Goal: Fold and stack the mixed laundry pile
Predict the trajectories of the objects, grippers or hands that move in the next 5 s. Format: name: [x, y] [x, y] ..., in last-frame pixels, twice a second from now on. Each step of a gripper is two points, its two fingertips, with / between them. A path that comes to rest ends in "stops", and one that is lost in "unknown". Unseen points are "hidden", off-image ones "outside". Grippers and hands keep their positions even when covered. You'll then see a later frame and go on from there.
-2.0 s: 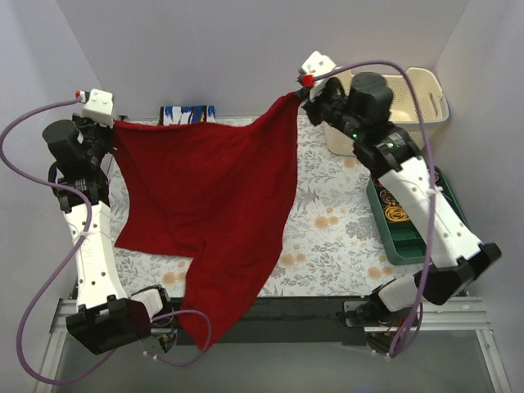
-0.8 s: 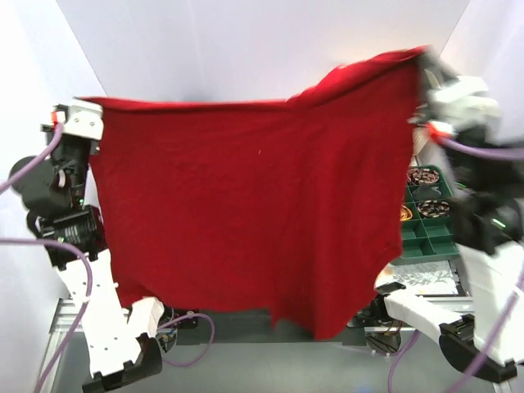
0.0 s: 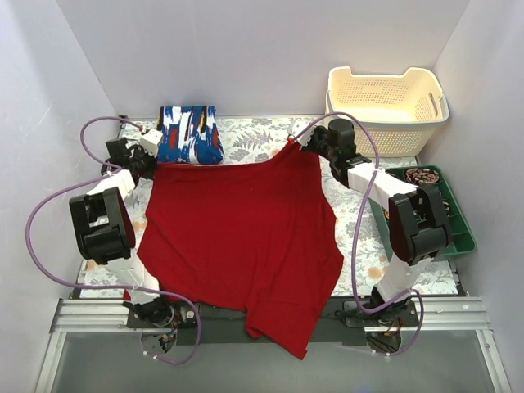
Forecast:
red t-shirt: [244, 238] [243, 242] [244, 253] [244, 257] stops
robot's left gripper: [157, 165]/[157, 165] [151, 168]/[151, 168] [155, 214]/[156, 215] [173, 187]/[175, 194] [260, 213]/[258, 222] [262, 211]/[261, 219] [269, 214]/[268, 219] [285, 216]/[284, 221] [289, 218]/[289, 225] [290, 222]/[290, 227] [281, 232]/[280, 235]
robot's right gripper: [309, 130]/[309, 130] [311, 155]/[311, 155] [308, 242]/[309, 224] [325, 196]/[331, 187] [324, 191]/[329, 182] [322, 200]/[324, 196] [333, 188]/[333, 188] [328, 202]/[331, 198] [325, 205]/[328, 202] [325, 203]/[325, 203] [334, 207]/[334, 207]

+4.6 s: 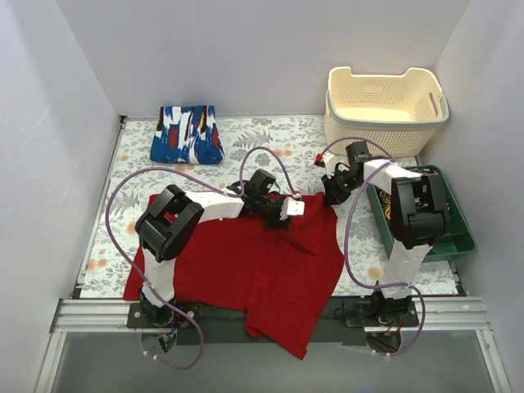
robot's left gripper: [290, 223]/[289, 227] [282, 230]/[281, 236] [305, 239]/[296, 256] [301, 244]/[297, 252] [299, 246]/[299, 247] [302, 240]/[302, 240] [294, 253]/[294, 253] [292, 259]/[289, 265] [211, 180]/[215, 186] [138, 203]/[144, 202] [148, 217]/[149, 217]
robot's right gripper: [325, 203]/[325, 203] [334, 207]/[334, 207] [334, 207]/[334, 207] [333, 207]/[333, 207] [333, 207]/[333, 207] [333, 206]/[333, 206] [335, 205]/[335, 205] [338, 204]/[338, 204] [334, 196]/[343, 189] [303, 207]/[308, 200] [303, 214]/[306, 210]

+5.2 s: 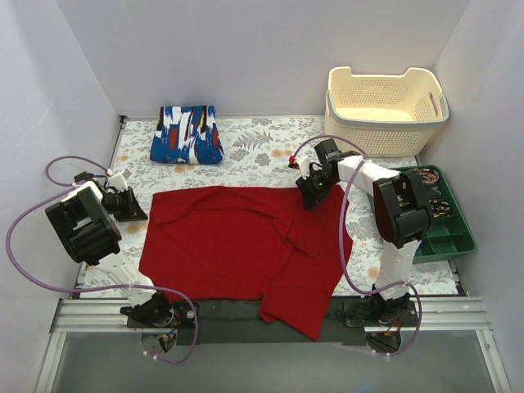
robot's left gripper: [147, 218]/[147, 218] [144, 207]/[150, 206] [153, 215]/[160, 213] [157, 222]/[164, 219] [161, 223]/[165, 221] [154, 207]/[154, 207] [147, 208]/[147, 208] [149, 220]/[153, 219] [154, 193]/[160, 194] [211, 200]/[215, 206] [216, 197]/[220, 203]
robot's right gripper: [305, 208]/[309, 204] [295, 198]/[300, 191] [265, 215]/[269, 206] [256, 211]/[259, 202] [258, 212]/[260, 207] [260, 205]/[260, 205] [261, 210]/[261, 210] [261, 220]/[263, 214] [288, 198]/[295, 188] [323, 191]/[328, 188] [329, 195]/[335, 194]

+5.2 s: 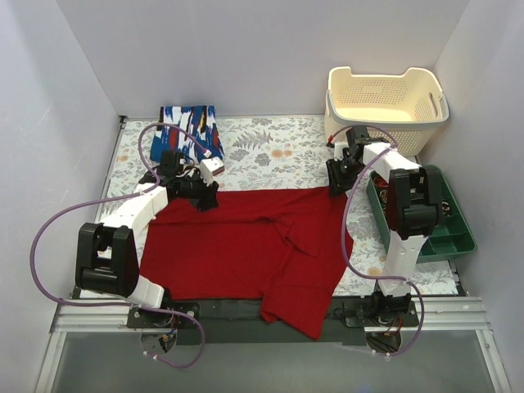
red t-shirt: [249, 251] [249, 251] [249, 251] [249, 251] [249, 251] [249, 251] [249, 251] [249, 251] [249, 251] [249, 250] [248, 237]
robot's left gripper: [214, 198]/[218, 204] [207, 196]/[211, 201] [272, 227]/[271, 236] [303, 239]/[301, 248] [307, 241]/[303, 251] [309, 243]/[308, 247] [310, 244]/[308, 249] [310, 247]/[310, 247] [310, 250]/[307, 256] [244, 192]/[245, 197] [191, 204]/[193, 204]
robot's right gripper: [329, 194]/[336, 192] [333, 194]/[333, 194] [333, 201]/[333, 201] [332, 201]/[332, 201] [332, 201]/[332, 201] [332, 201]/[332, 201] [332, 201]/[332, 201] [329, 201]/[334, 200] [331, 201]/[336, 200] [332, 194]/[337, 192] [317, 199]/[322, 197]

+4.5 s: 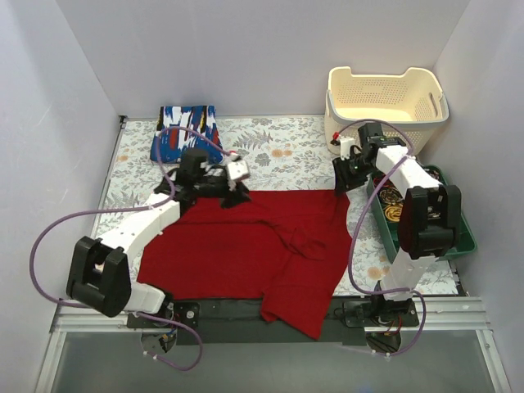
red t-shirt: [249, 251] [248, 238] [246, 228] [246, 225] [246, 225] [246, 225] [246, 225] [246, 225] [251, 220] stops
robot's left gripper: [251, 194]/[252, 199] [191, 205]/[194, 206] [201, 174]/[204, 175] [200, 178]/[203, 180] [198, 182]/[201, 184] [197, 182]/[200, 183] [191, 184]/[195, 186] [177, 226]/[181, 228] [173, 217]/[179, 220] [165, 236]/[172, 243] [163, 238]/[171, 244]
robot's right gripper: [333, 193]/[339, 191] [317, 200]/[322, 198] [311, 184]/[316, 181] [284, 193]/[288, 190] [283, 203]/[288, 200] [283, 208]/[284, 208] [261, 228]/[267, 222] [301, 221]/[308, 216] [310, 206]/[319, 198] [330, 275]/[331, 262] [322, 280]/[320, 265]

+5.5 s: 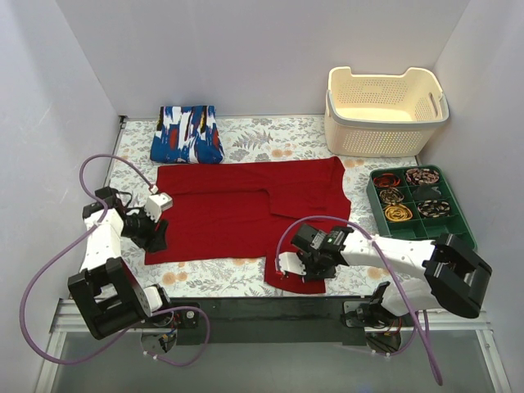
red t-shirt: [253, 217] [252, 215] [251, 213] [250, 212] [250, 211] [250, 210] [249, 198] [249, 194] stops
robot's left gripper: [159, 240]/[166, 247] [158, 251]/[160, 256] [160, 266]/[161, 268] [154, 248]/[154, 248] [159, 256]/[161, 265] [157, 252]/[157, 252] [153, 227]/[153, 227] [158, 206]/[158, 206] [162, 200]/[162, 200] [161, 197]/[161, 197] [163, 193]/[164, 196]
robot's right gripper: [320, 276]/[320, 275] [314, 254]/[314, 254] [314, 247]/[314, 247] [314, 229]/[314, 229] [314, 227]/[314, 227] [315, 222]/[315, 222] [315, 196]/[315, 196] [316, 181]/[316, 181] [318, 181]/[318, 181] [320, 181]/[320, 181] [317, 178]/[318, 175]

